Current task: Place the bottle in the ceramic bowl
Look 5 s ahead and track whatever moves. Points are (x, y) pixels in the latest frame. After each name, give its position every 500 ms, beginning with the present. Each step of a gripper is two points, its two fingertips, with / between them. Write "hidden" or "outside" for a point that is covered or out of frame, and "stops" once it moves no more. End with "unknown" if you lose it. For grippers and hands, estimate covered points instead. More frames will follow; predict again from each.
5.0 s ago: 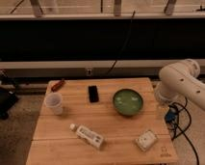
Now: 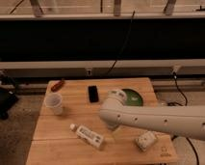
robot's right gripper: (116, 139)/(103, 118) (113, 140)/(99, 119) (110, 141)/(95, 122) (107, 143)/(91, 124) (104, 144)/(88, 127) (103, 145)/(86, 130) (103, 148)/(88, 130) (101, 152)/(89, 131) (96, 150)/(90, 127) (90, 150)/(85, 127) (88, 151)/(85, 128)

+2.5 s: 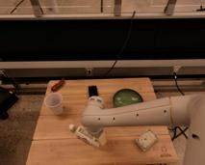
clear plastic bottle with white label: (87, 137) (87, 137) (87, 137) (87, 137) (87, 137) (87, 137) (87, 137) (87, 139) (89, 138) (96, 135) (106, 127)
robot's right gripper: (103, 145)/(86, 130) (103, 148)/(88, 130) (101, 152)/(89, 131) (96, 150)/(90, 127) (90, 150)/(85, 127) (88, 151)/(85, 128) (88, 151)/(84, 129) (87, 147)/(85, 136) (89, 141)/(89, 140) (95, 137)/(95, 135) (106, 129)/(106, 127)

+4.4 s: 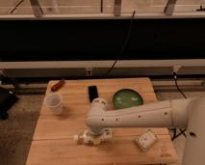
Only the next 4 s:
clear plastic bottle with white label: (94, 136) (104, 128) (112, 119) (117, 109) (121, 103) (124, 101) (125, 100) stops
robot's right gripper: (95, 138)/(94, 136) (104, 131)/(103, 129) (112, 120)/(112, 118) (116, 111)/(116, 110) (120, 105)/(119, 104) (124, 107)/(122, 101) (127, 111)/(121, 93) (126, 109)/(120, 91) (126, 106)/(122, 94)

